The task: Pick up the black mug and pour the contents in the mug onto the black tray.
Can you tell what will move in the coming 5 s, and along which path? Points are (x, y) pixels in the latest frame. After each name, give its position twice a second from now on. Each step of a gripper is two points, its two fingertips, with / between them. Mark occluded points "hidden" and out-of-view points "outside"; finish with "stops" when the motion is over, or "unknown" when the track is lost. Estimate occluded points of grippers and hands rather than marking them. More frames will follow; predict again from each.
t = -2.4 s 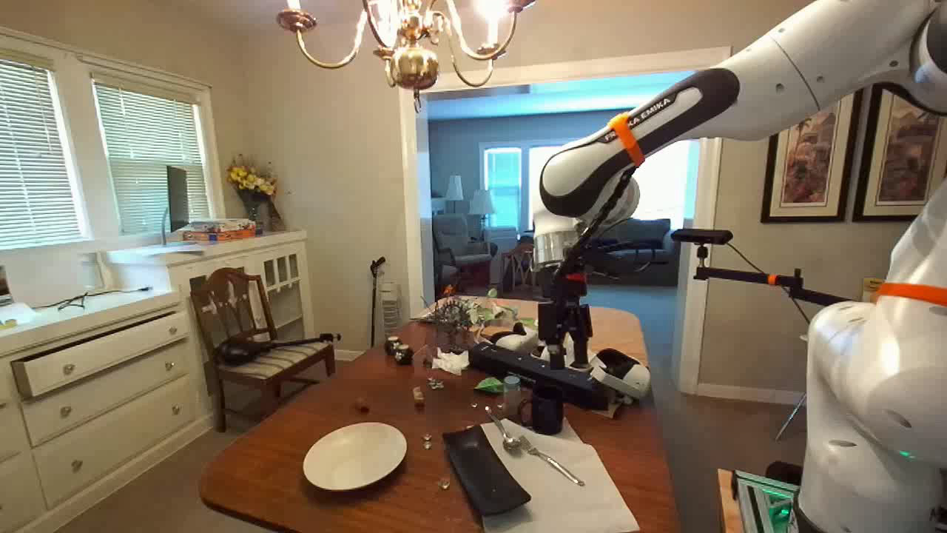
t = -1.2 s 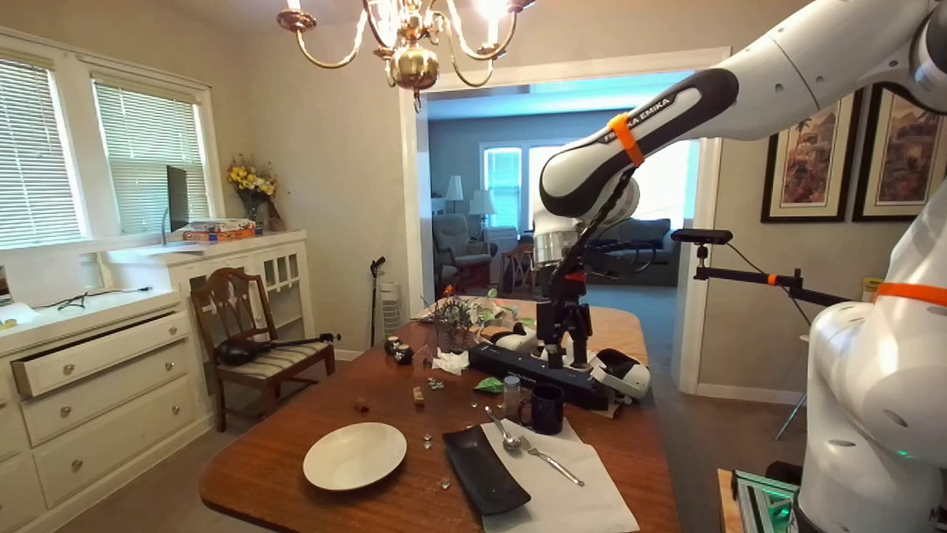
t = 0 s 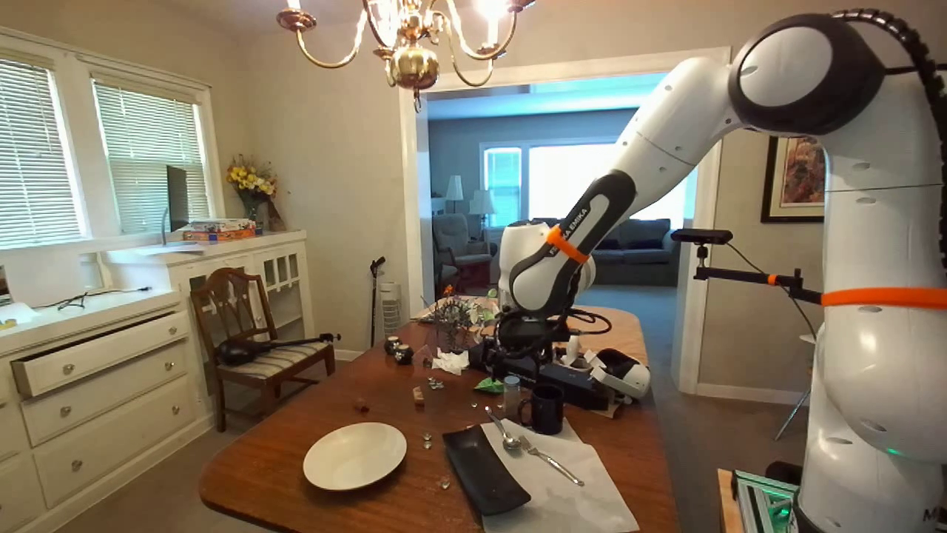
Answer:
black mug: (545, 410) (545, 410) (545, 410) (545, 410) (545, 410) (545, 410) (545, 410) (546, 408) (545, 403) (535, 399) (532, 395)
gripper: (534, 378)/(495, 380) (541, 383)/(505, 380) (541, 389)/(507, 385) (546, 389)/(516, 379) (543, 404)/(518, 389) (539, 415)/(517, 398) (533, 412)/(512, 396) (537, 405)/(526, 395) (536, 398)/(532, 394) (529, 380)/(524, 377) (527, 374)/(522, 371)

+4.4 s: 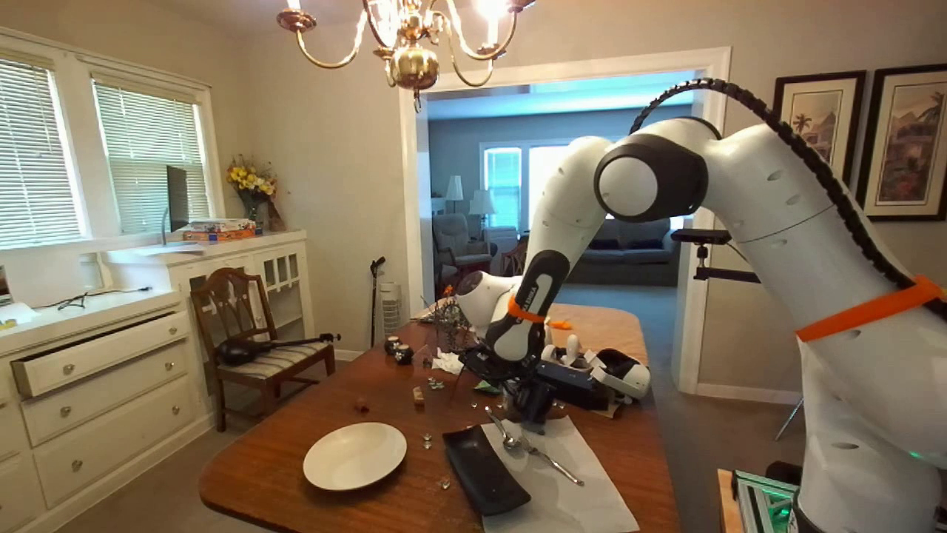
black mug: (536, 400) (533, 396) (529, 392) (533, 388) (540, 384) (545, 385) (554, 385) (562, 384) stops
gripper: (531, 385)/(526, 382) (527, 372)/(521, 369) (527, 379)/(521, 376) (536, 362)/(530, 360) (548, 369)/(541, 367) (552, 381)/(545, 379) (548, 393)/(541, 391) (557, 403)/(535, 396) (566, 407)/(531, 399) (573, 417)/(540, 412) (567, 420)/(534, 414)

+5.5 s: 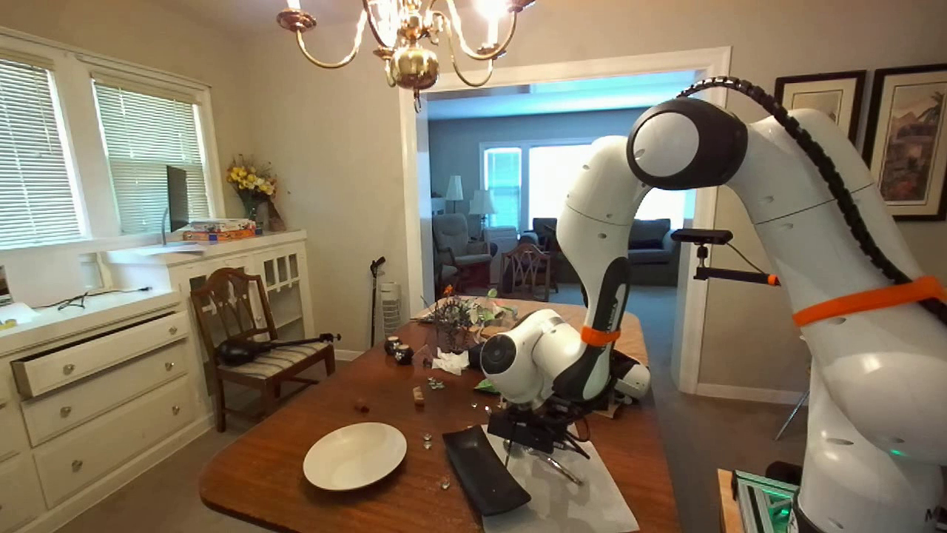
black mug: (559, 394) (556, 399) (547, 396) (534, 394) (516, 402) (504, 427) (504, 444) (502, 447) (484, 453) (479, 460) (479, 465)
gripper: (563, 420)/(534, 412) (552, 420)/(544, 418) (548, 416)/(541, 414) (533, 389)/(525, 387) (517, 398)/(510, 395) (498, 417)/(490, 414) (509, 424)/(501, 423) (506, 426)/(498, 426) (486, 426)/(478, 426) (485, 430)/(477, 431) (489, 436)/(480, 436)

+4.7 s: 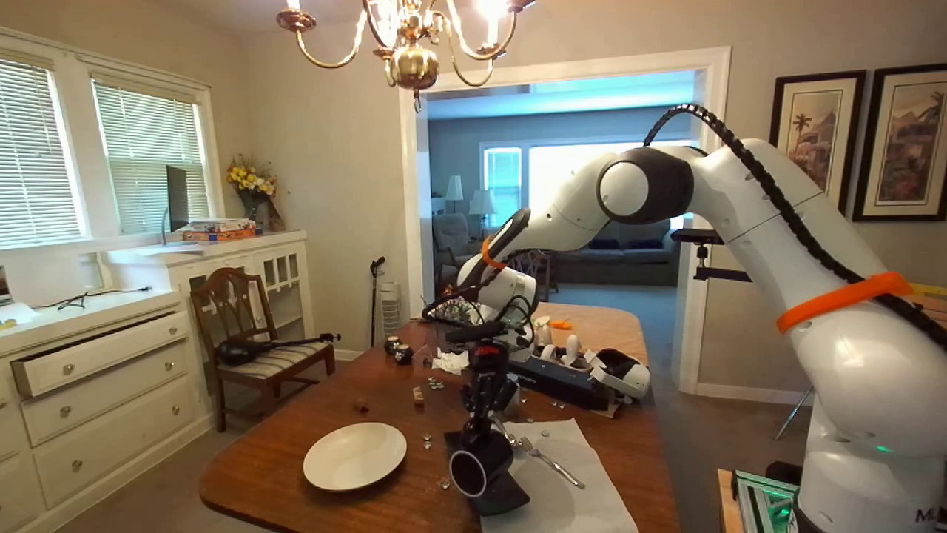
black mug: (479, 463) (478, 466) (476, 463) (475, 462) (468, 450) (457, 432) (451, 422) (436, 403) (427, 380) (431, 369) (448, 369)
gripper: (488, 433)/(480, 434) (487, 436)/(479, 437) (487, 433)/(478, 434) (485, 431)/(476, 432) (480, 424)/(471, 424) (467, 406)/(458, 405) (464, 408)/(455, 406) (449, 400)/(441, 398) (439, 378)/(431, 378) (443, 375)/(437, 376) (456, 369)/(450, 372)

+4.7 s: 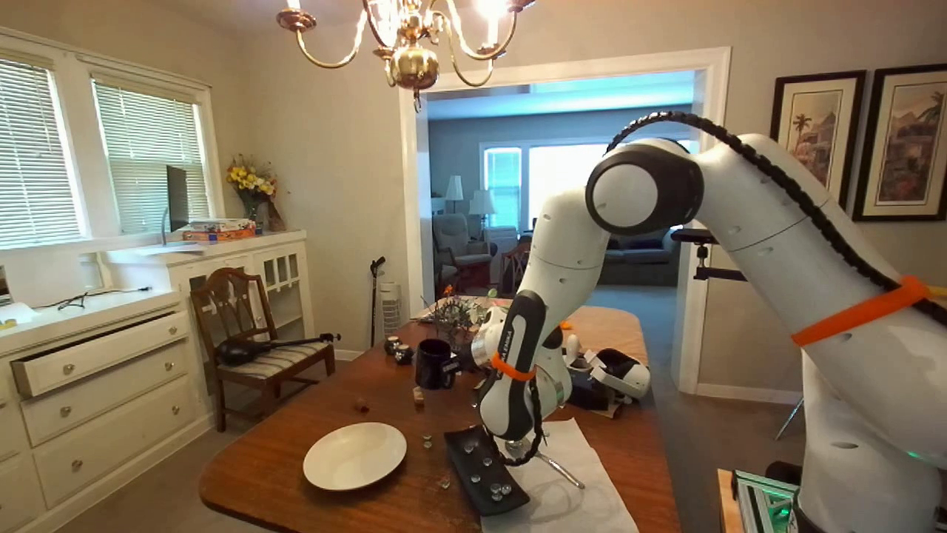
black mug: (435, 364) (459, 374) (482, 376) (475, 378) (467, 385) (464, 392) (470, 399) stops
gripper: (447, 368)/(441, 371) (467, 377)/(461, 380) (489, 396)/(482, 397) (487, 400)/(479, 400) (468, 393)/(461, 395) (473, 396)/(466, 398) (479, 402)/(473, 404) (481, 404)/(475, 406) (490, 391)/(469, 398) (523, 362)/(491, 365) (538, 361)/(506, 367)

